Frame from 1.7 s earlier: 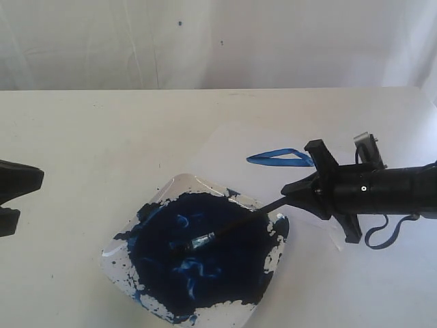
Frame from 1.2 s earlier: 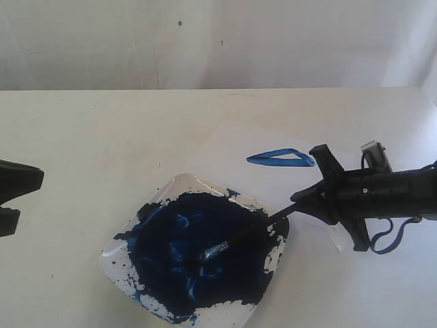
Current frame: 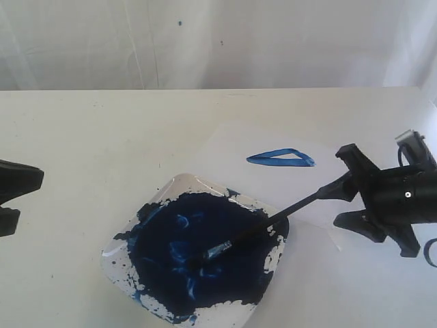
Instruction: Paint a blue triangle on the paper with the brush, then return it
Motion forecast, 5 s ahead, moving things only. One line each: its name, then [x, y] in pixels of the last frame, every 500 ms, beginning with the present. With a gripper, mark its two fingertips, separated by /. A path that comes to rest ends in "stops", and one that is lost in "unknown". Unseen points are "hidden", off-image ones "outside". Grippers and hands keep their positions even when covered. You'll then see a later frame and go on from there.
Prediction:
robot's left gripper: [36, 177]/[38, 178] [35, 186]/[37, 187] [42, 214]/[44, 215] stops
robot's right gripper: [313, 194]/[331, 220] [328, 158]/[331, 161] [368, 118]/[370, 119] [369, 118]/[372, 118] [419, 76]/[422, 76] outside outside outside outside outside outside

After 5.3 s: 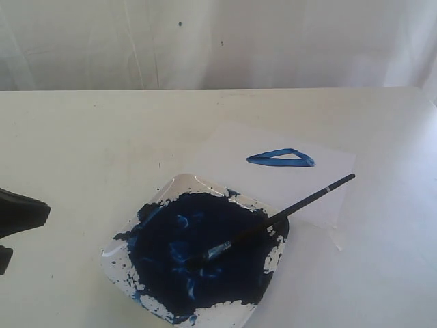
robot's left gripper: [42, 214]/[44, 215] [42, 214]/[44, 215] [42, 214]/[44, 215] [41, 213]/[44, 214] outside outside outside outside outside outside outside

